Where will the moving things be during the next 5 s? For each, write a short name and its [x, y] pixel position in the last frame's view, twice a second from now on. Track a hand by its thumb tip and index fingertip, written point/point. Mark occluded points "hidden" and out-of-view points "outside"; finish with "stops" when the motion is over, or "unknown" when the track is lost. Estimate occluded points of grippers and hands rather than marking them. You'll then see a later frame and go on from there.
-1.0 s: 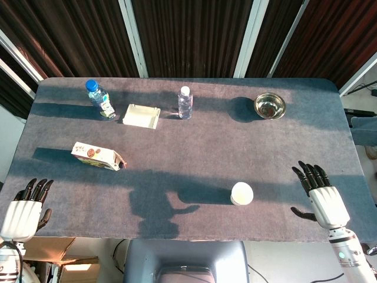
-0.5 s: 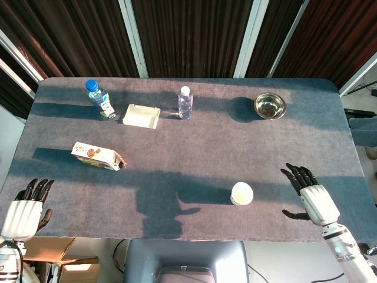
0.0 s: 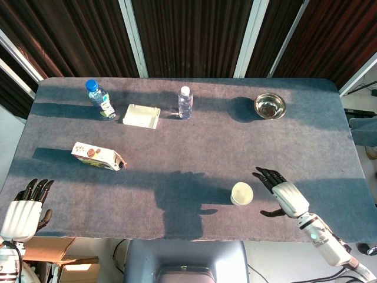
white paper cup: [242, 194] [242, 194] [242, 195] [251, 189] [267, 176] [260, 177] [253, 169] [253, 164] stops
right robot hand: [260, 212]/[253, 173] [243, 210]/[234, 177] [234, 203]/[233, 187] [241, 196]/[240, 182] [258, 185]/[251, 174] [254, 185]/[246, 173] [254, 187]/[238, 157] [266, 176]/[258, 145] [259, 174]/[254, 152] [260, 169]/[256, 153] [263, 168]/[261, 154]

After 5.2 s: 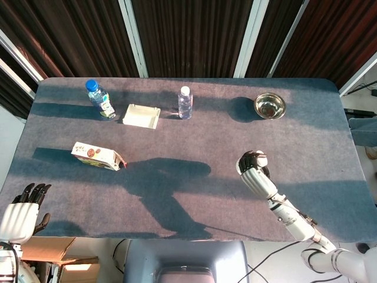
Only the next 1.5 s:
white paper cup: [252, 163] [250, 172] [246, 176] [245, 177]
right robot hand: [265, 167]/[263, 155] [264, 173]/[253, 159] [265, 173]/[250, 155] [265, 173]/[251, 148]

